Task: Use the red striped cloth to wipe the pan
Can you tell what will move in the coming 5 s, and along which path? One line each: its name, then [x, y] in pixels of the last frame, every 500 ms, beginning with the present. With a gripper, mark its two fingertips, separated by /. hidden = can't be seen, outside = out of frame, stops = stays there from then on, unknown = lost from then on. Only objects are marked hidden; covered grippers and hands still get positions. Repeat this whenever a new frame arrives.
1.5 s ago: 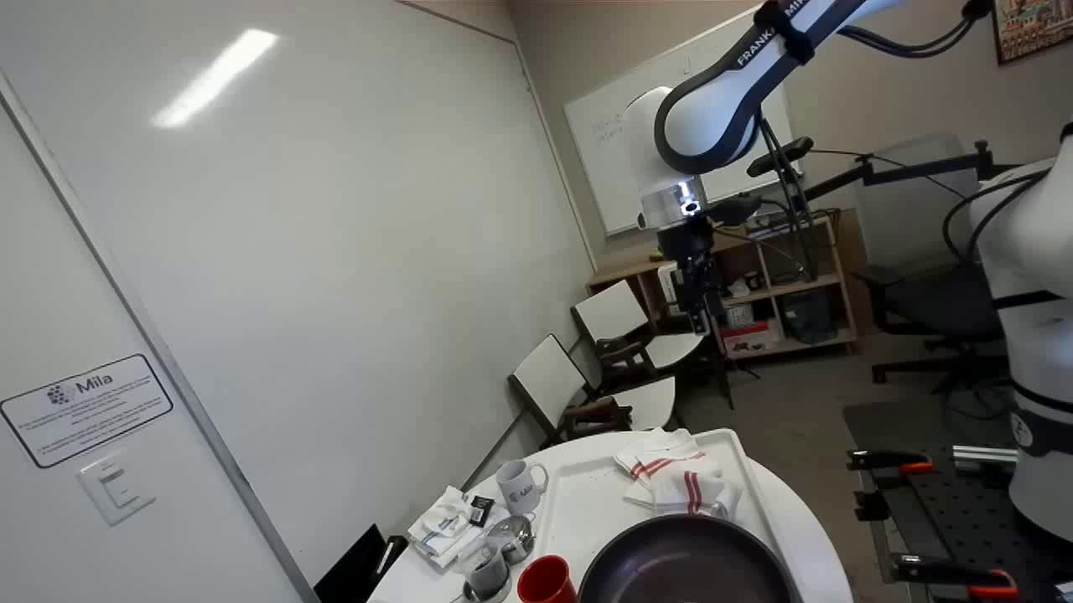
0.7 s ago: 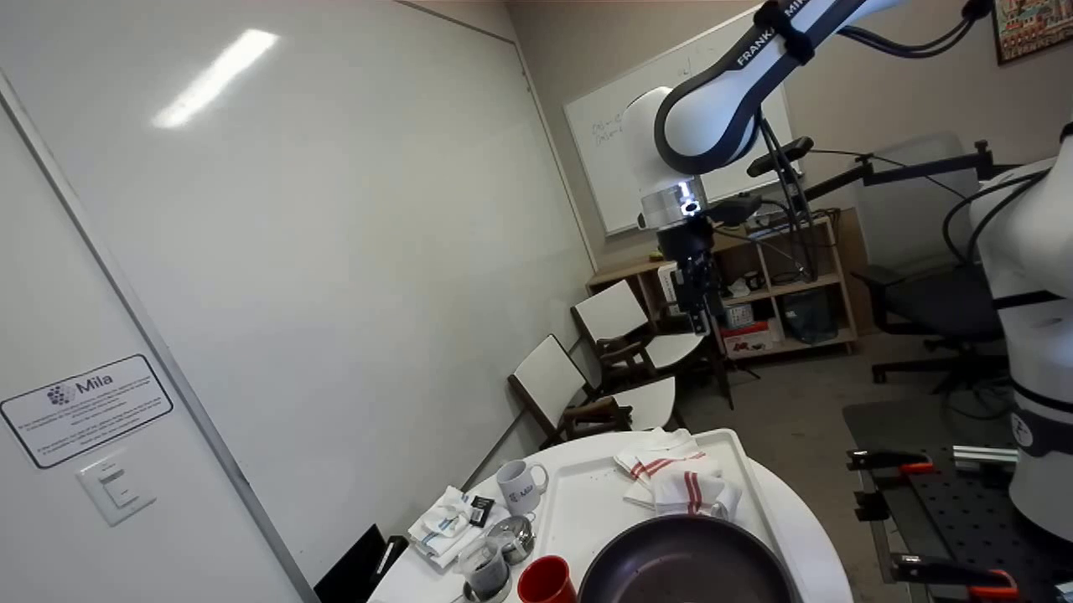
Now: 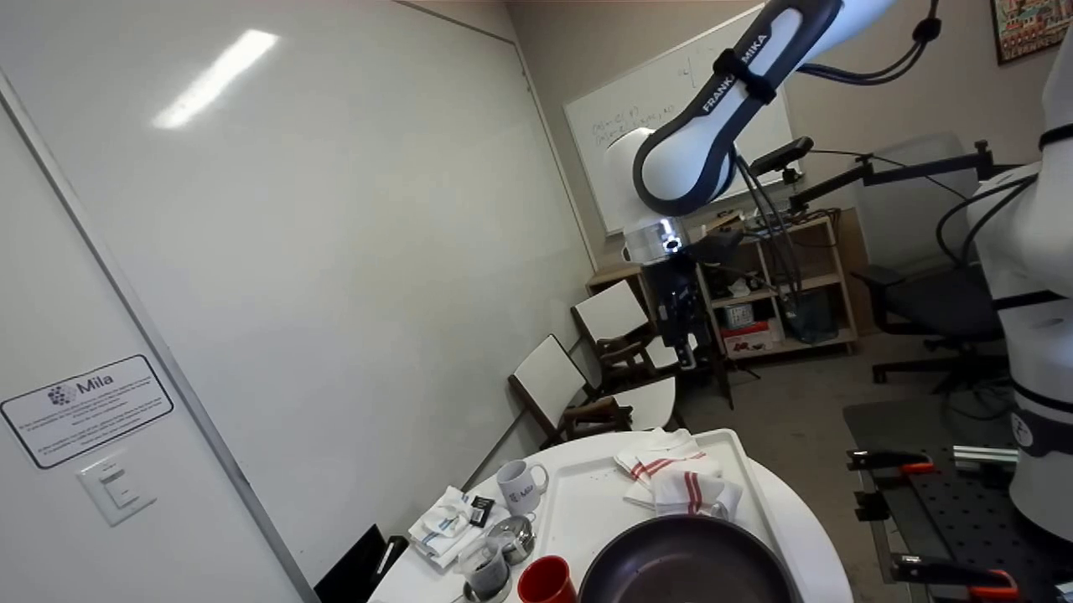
white cloth with red stripes: [692, 492] [692, 492] [692, 492] [692, 492] [692, 492] [693, 493] [694, 494] [695, 495] [694, 493] [691, 485] [680, 475]
gripper: [703, 343]/[689, 366] [681, 389]/[659, 412] [674, 424]/[650, 450] [679, 433]/[655, 461] [684, 435]/[660, 464] [687, 439]/[663, 468] [696, 460]/[673, 491] [707, 466]/[683, 496] [704, 483]/[692, 497] [697, 488]/[693, 493] [687, 450]/[684, 454]

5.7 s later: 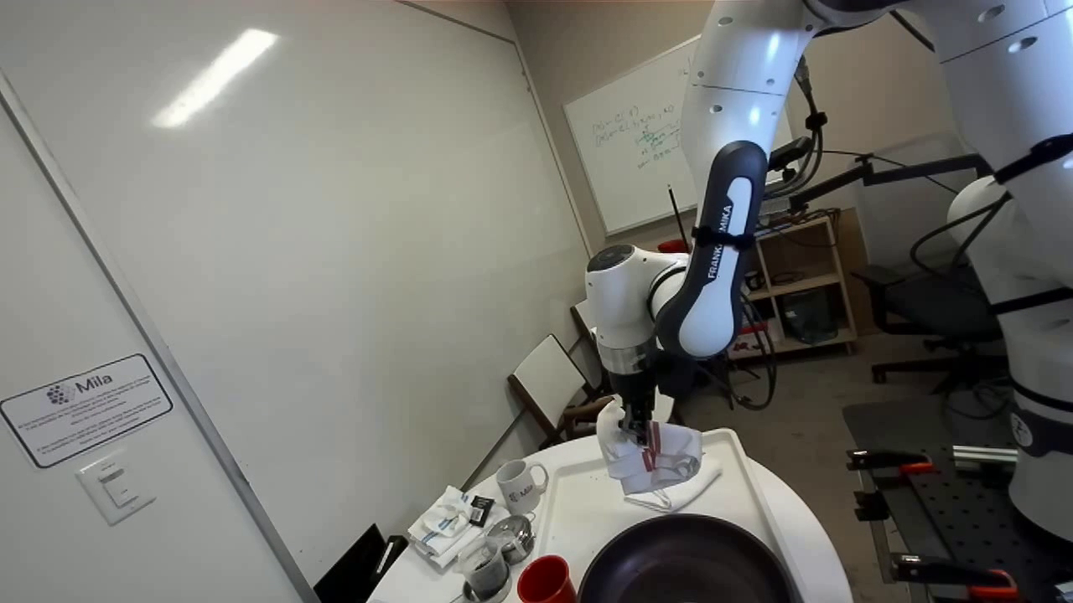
white cloth with red stripes: [649, 452] [639, 492] [644, 518] [650, 543] [655, 568] [652, 566] [652, 566] hidden hidden hidden [648, 593]
gripper: [645, 437]/[642, 442] [630, 471]/[629, 478] [633, 514]/[632, 522] [642, 547]/[641, 554] [651, 554]/[650, 561] [649, 559]/[648, 566] [648, 559]/[646, 566] [645, 570]/[644, 578] outside outside [642, 596]/outside

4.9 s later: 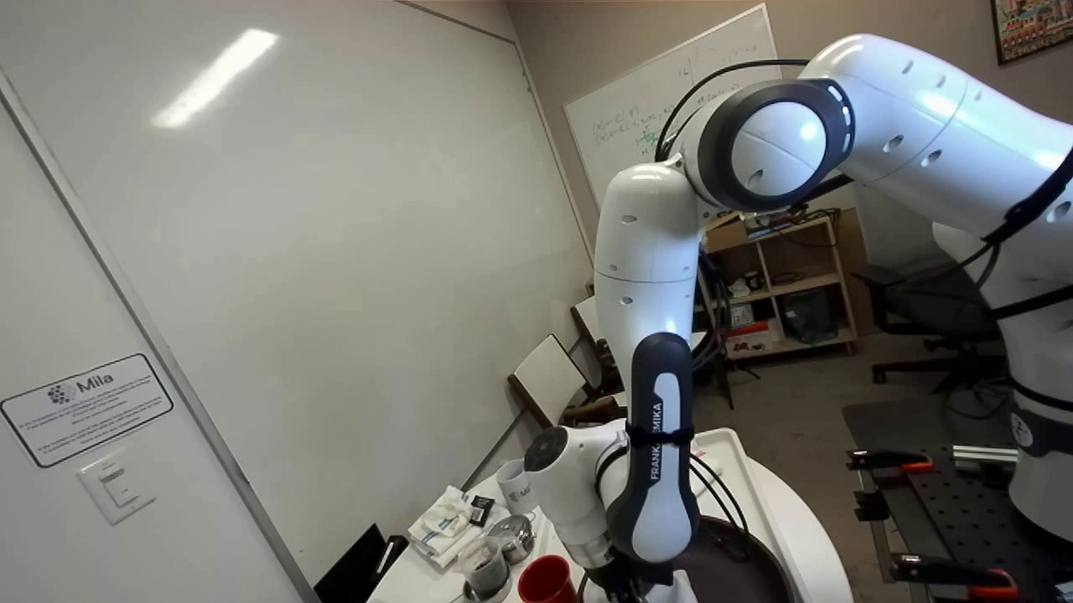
white cloth with red stripes: [646, 600] [656, 573] [665, 591] hidden hidden hidden [723, 595] hidden hidden hidden hidden
gripper: outside [652, 567]/[652, 574] [660, 581]/[660, 589] outside outside [713, 590]/[714, 599] [719, 575]/[720, 584] outside outside [718, 580]/[720, 589] [713, 547]/[713, 555]

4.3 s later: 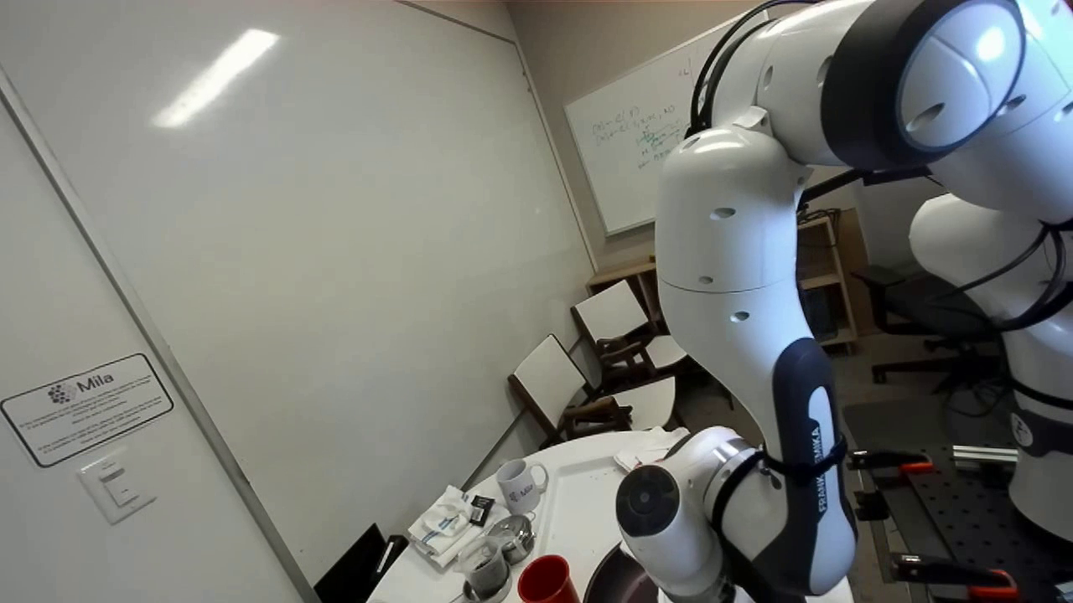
white cloth with red stripes: hidden hidden hidden [699, 587] [685, 595] [691, 572] [701, 518] [692, 466] [687, 427] [703, 430] [722, 443]
gripper: outside [714, 554]/[715, 563] [712, 548]/[713, 557] [694, 575]/[695, 584] [683, 600]/outside [689, 566]/[689, 575] [699, 504]/[698, 511] [690, 454]/[687, 459] [685, 416]/[681, 421] [700, 418]/[697, 422] [729, 434]/[726, 438]

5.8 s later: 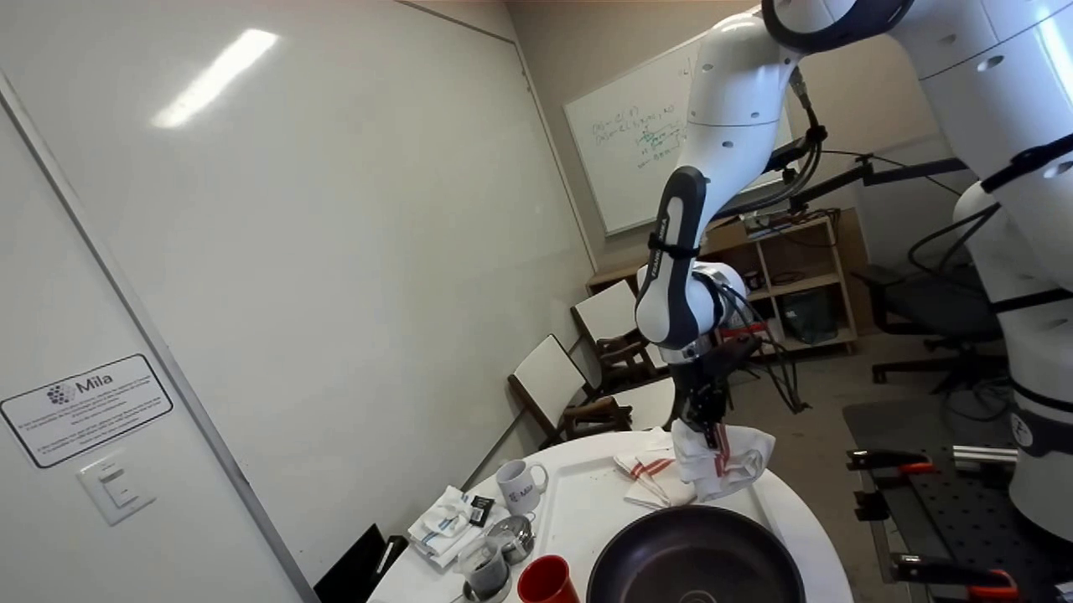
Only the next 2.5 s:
white cloth with red stripes: [723, 461] [713, 462] [706, 470] [700, 478] stops
gripper: [720, 444]/[716, 448] [711, 447]/[708, 450] [703, 454]/[699, 457] [700, 469]/[696, 473] [707, 466]/[693, 481] [712, 455]/[686, 479]

